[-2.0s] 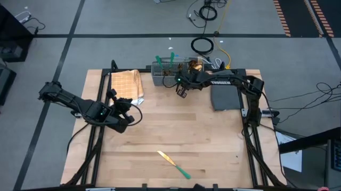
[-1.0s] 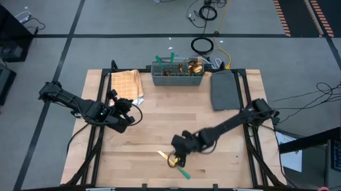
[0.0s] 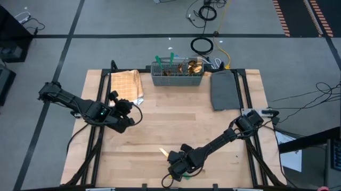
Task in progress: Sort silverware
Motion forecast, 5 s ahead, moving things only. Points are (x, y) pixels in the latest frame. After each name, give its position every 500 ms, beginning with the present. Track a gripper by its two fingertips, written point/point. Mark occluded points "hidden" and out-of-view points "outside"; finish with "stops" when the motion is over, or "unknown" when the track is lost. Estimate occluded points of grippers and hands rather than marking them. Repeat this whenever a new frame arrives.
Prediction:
gold knife with green handle: (174, 164) (178, 160) (182, 151) (183, 132) (174, 107) (166, 81) (162, 65) (165, 64) (165, 70) (162, 75) (161, 75)
green-handled utensil: (171, 65) (171, 65) (171, 65) (171, 65) (171, 65) (171, 65) (171, 65) (171, 65) (169, 65) (165, 65) (164, 65)
robot's left gripper: (133, 102)/(133, 102) (133, 101)/(133, 102) (133, 101)/(133, 101) (133, 101)/(133, 101) (133, 101)/(133, 101) (132, 100)/(133, 101) (132, 100)/(133, 101) (132, 99)/(132, 99) (132, 98)/(132, 98) (132, 95)/(132, 95) (117, 95)/(117, 95)
robot's right gripper: (178, 166)/(181, 161) (183, 159)/(184, 156) (185, 150)/(185, 150) (185, 134)/(185, 134) (178, 108)/(178, 108) (172, 84)/(172, 84) (163, 65)/(163, 65) (167, 64)/(167, 64) (167, 68)/(170, 66) (167, 69)/(171, 64) (212, 103)/(211, 96)

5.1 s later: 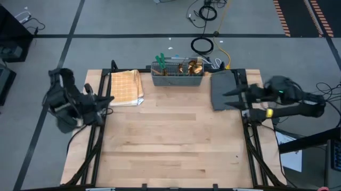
robot's left gripper: (115, 97)/(116, 98) (106, 133)/(106, 134) (109, 133)/(109, 134) (122, 124)/(122, 124) (123, 130)/(123, 130) (125, 134)/(125, 134) (130, 127)/(130, 127) (135, 113)/(135, 113) stops
robot's right gripper: (221, 103)/(219, 96) (233, 104)/(232, 98) (222, 110)/(221, 104) (217, 115)/(216, 109) (216, 117)/(214, 111) (215, 117)/(214, 112) (215, 118)/(214, 112) (214, 122)/(212, 116) stops

